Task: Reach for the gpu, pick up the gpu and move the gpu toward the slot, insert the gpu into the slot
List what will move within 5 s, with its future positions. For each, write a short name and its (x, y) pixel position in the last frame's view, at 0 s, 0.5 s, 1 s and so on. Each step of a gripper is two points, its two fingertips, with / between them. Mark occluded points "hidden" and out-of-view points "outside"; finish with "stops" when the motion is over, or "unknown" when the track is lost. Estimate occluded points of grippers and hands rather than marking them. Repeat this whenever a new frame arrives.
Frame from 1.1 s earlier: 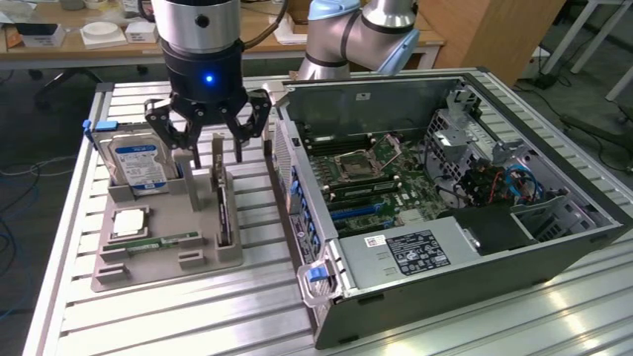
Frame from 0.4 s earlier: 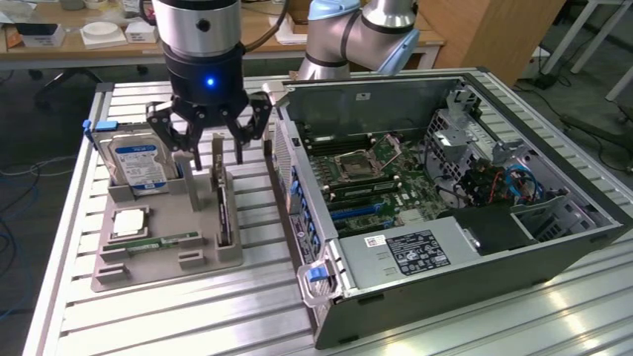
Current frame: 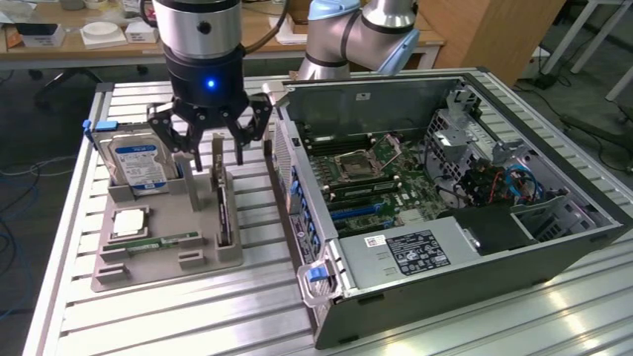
gripper: (238, 163)/(202, 169) (238, 164)/(202, 170) (238, 166)/(203, 171) (239, 167)/(203, 173) (239, 168)/(204, 174) (239, 170)/(204, 176) (240, 171)/(205, 177) (240, 173)/(205, 178) stops

